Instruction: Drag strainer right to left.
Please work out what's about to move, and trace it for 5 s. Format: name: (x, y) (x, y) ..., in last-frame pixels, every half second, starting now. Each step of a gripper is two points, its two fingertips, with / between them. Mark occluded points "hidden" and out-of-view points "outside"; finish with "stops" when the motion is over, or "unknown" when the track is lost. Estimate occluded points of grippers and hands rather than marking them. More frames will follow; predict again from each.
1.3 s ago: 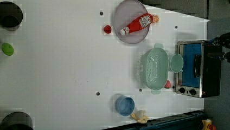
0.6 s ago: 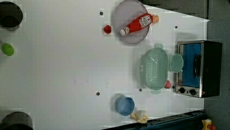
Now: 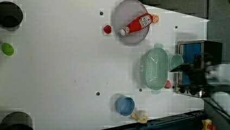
green oval strainer: (155, 69) (154, 69) (151, 71) (148, 71) (143, 70) (131, 71) (118, 69) (108, 69) (98, 70) (89, 73) (87, 74)
black robot gripper: (170, 71)/(178, 87) (149, 73)/(155, 86) (142, 69)/(146, 82) (137, 66)/(139, 80) (135, 63)/(135, 79) (122, 62)/(122, 80) (108, 61)/(108, 80) (95, 61)/(96, 81) (85, 61)/(86, 81) (77, 64)/(78, 83) outside

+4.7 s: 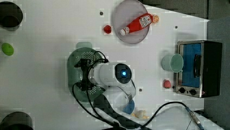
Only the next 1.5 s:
green oval strainer: (85, 74) (90, 74) (94, 74) (99, 73)

